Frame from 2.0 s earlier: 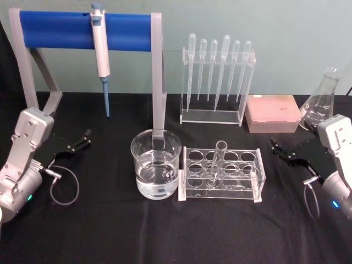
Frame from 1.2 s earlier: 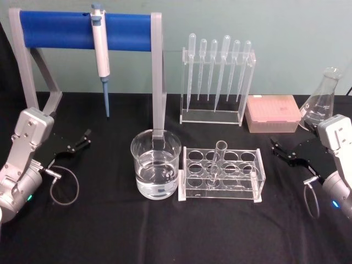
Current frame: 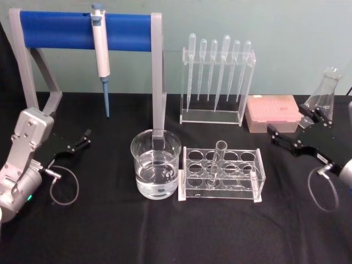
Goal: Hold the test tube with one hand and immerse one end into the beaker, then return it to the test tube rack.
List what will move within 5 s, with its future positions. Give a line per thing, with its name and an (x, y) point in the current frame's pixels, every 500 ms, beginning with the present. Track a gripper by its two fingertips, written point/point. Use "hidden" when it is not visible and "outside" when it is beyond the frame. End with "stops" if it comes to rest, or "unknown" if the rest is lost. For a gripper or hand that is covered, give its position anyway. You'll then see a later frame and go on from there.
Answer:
glass test tube: (217, 164) (217, 164) (217, 164) (217, 164) (217, 164) (217, 164) (218, 162) (219, 160) (220, 144) (221, 128) (222, 113)
robot's right gripper: (270, 133)/(298, 113) (255, 193)/(267, 158) (232, 192)/(241, 156) (216, 180)/(226, 145) (209, 172)/(220, 138) (210, 168)/(218, 142) (214, 160)/(217, 150) (215, 157)/(218, 148) (220, 128)/(223, 120) (218, 108)/(221, 100) (218, 106)/(221, 98)

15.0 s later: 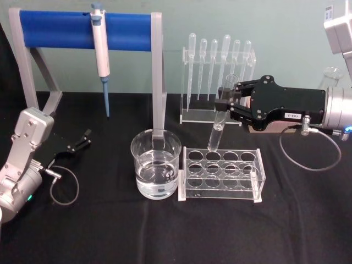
glass test tube: (222, 113) (222, 110) (190, 104) (167, 114) (160, 142) (160, 151) stops
robot's right gripper: (219, 106)/(221, 98) (217, 102)/(220, 94) (188, 87)/(190, 78) (157, 108)/(160, 99) (154, 140)/(157, 132) (155, 147)/(158, 139) stops

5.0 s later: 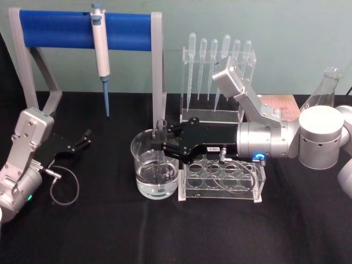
glass test tube: (161, 152) (161, 152) (161, 152) (161, 152) (161, 152) (161, 152) (161, 152) (161, 152) (161, 148) (170, 142) (193, 131)
robot's right gripper: (156, 147)/(158, 139) (156, 147)/(158, 139) (156, 147)/(158, 139) (156, 147)/(158, 139) (156, 147)/(158, 139) (156, 147)/(158, 139) (156, 147)/(158, 139) (156, 147)/(158, 139) (156, 147)/(158, 139) (157, 123)/(160, 115) (172, 88)/(175, 79)

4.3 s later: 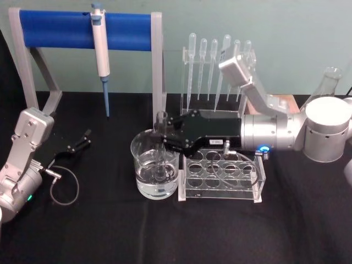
glass test tube: (161, 146) (184, 135) (207, 124) (229, 113) (229, 127) (228, 141) (226, 144) (223, 151) (222, 157) (223, 159) (223, 161)
robot's right gripper: (155, 139)/(158, 131) (164, 99)/(166, 91) (200, 77)/(203, 69) (226, 109)/(229, 100) (226, 134)/(229, 125) (226, 136)/(229, 127) (223, 137)/(226, 129) (219, 147)/(222, 140) (219, 151)/(222, 143) (216, 153)/(223, 135) (238, 111)/(259, 84)

